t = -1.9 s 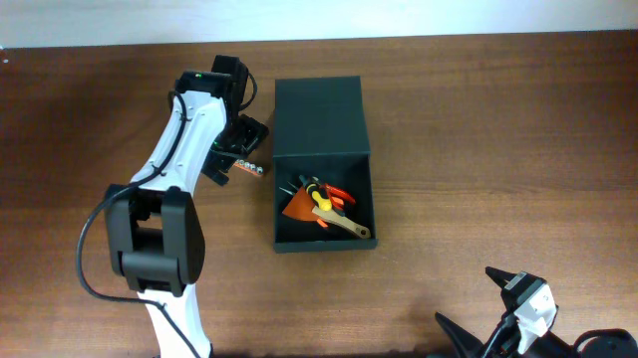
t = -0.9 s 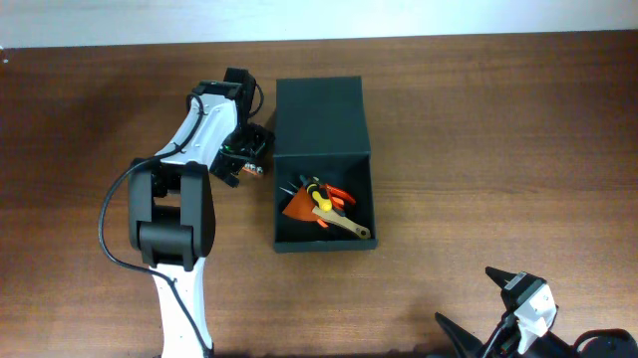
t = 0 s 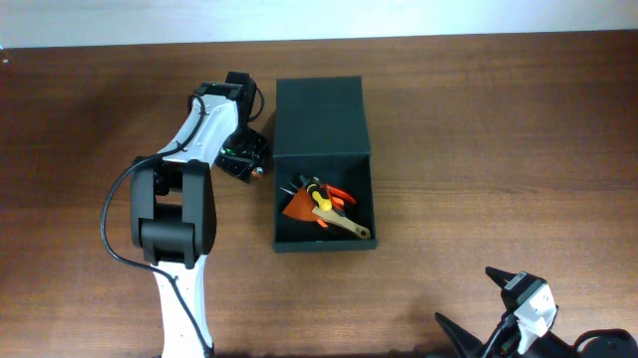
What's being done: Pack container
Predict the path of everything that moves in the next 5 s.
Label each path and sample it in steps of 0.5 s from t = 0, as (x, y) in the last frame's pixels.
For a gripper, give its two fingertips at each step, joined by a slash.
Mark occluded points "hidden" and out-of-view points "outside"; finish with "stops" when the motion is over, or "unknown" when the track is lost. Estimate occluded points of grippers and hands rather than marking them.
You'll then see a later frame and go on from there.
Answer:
orange socket rail: (241, 165) (240, 166) (241, 148) (250, 128) hidden hidden hidden (316, 201) stops
yellow and black screwdriver: (316, 194) (316, 194) (316, 194) (316, 194) hidden hidden hidden hidden hidden (315, 174) (315, 174)
robot's left gripper: (246, 181)/(256, 169) (249, 177)/(254, 172) (247, 175)/(252, 169) (261, 137)/(267, 130) (342, 175)/(348, 169) (340, 223)/(345, 217) (333, 222)/(339, 212) (328, 225)/(346, 198) (265, 164)/(314, 148) (222, 177)/(282, 184) (226, 201)/(281, 231)

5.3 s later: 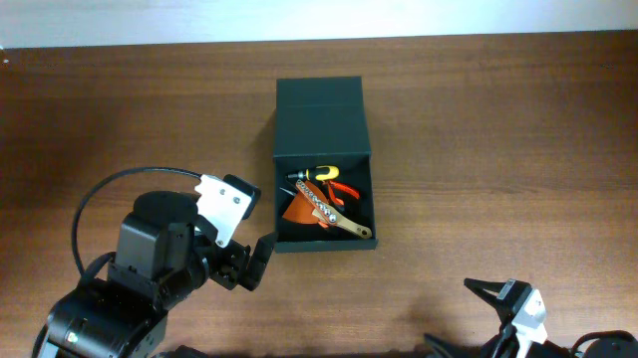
orange socket rail: (316, 201) (316, 201) (316, 201) (316, 201) (316, 201) (316, 201) (311, 194) (306, 187) (303, 181) (302, 174) (301, 172)
dark green box with hinged lid: (324, 165) (324, 165) (324, 165) (324, 165) (324, 165) (324, 165) (323, 163) (322, 161) (321, 156) (320, 145) (318, 137)
yellow and black screwdriver: (315, 174) (315, 174) (315, 174) (315, 174) (315, 174) (315, 174) (315, 172) (314, 171) (314, 168) (312, 162) (312, 159)
red-handled pliers: (328, 195) (328, 195) (328, 195) (328, 195) (328, 195) (328, 195) (328, 193) (328, 191) (328, 188) (326, 182) (326, 180)
orange scraper with wooden handle: (325, 215) (325, 215) (325, 215) (325, 215) (325, 215) (325, 215) (326, 213) (327, 212) (328, 208) (326, 202) (326, 199)
robot's left gripper: (228, 201)/(282, 234) (228, 197)/(284, 220) (236, 140)/(236, 140) (224, 144)/(224, 144) (250, 155)/(250, 155) (269, 160)/(269, 160) (279, 158)/(279, 158) (278, 151)/(278, 151) (276, 138)/(276, 138) (274, 125)/(274, 125) (271, 119)/(271, 119)
robot's right gripper: (427, 335)/(462, 284) (414, 276)/(459, 238) (407, 141)/(413, 140) (434, 140)/(434, 140) (405, 154)/(405, 154) (375, 156)/(375, 156) (365, 154)/(365, 154) (360, 141)/(360, 141) (359, 134)/(359, 134) (357, 118)/(357, 118) (356, 113)/(356, 113)

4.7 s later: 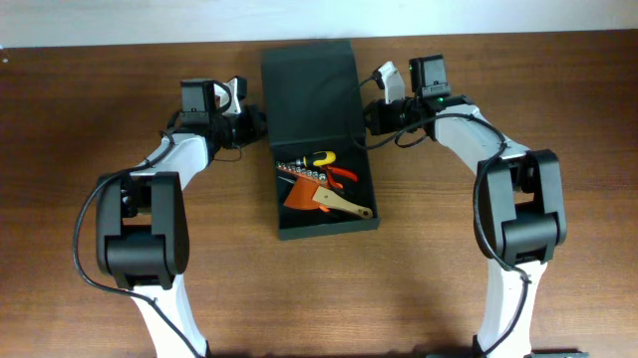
dark green box with hinged lid: (319, 140) (317, 135) (316, 129) (314, 123) (315, 133) (317, 146) (320, 159) (325, 186) stops
robot's left gripper: (274, 122)/(274, 122) (268, 115)/(268, 115) (269, 104)/(269, 104) (274, 99)/(274, 99) (276, 100)/(276, 100) (277, 125)/(277, 125) (276, 136)/(276, 136) (274, 133)/(274, 133) (254, 117)/(285, 116) (228, 145)/(274, 156) (238, 208)/(287, 233)
robot's right gripper: (357, 117)/(357, 117) (356, 111)/(356, 111) (356, 107)/(356, 107) (360, 96)/(360, 96) (369, 106)/(369, 106) (383, 126)/(383, 126) (392, 136)/(392, 136) (415, 127)/(415, 127) (414, 149)/(465, 129) (440, 193)/(497, 163) (460, 288)/(518, 252)

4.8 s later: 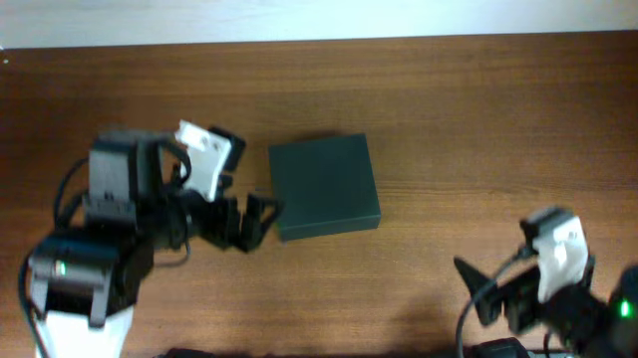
robot's left gripper: (241, 182)/(290, 206) (229, 232)/(280, 259) (228, 233)/(279, 260) (180, 204)/(242, 222) (162, 223)/(222, 236) (172, 249)/(226, 255) (173, 256)/(225, 256) stops
robot's right gripper: (458, 260)/(517, 225) (461, 292)/(519, 257) (461, 292)/(519, 257) (461, 292)/(519, 256) (460, 292)/(518, 257) (460, 292)/(518, 256) (460, 292)/(518, 257) (460, 292)/(518, 257) (460, 271)/(519, 240) (444, 240)/(495, 231) (451, 248)/(500, 249)

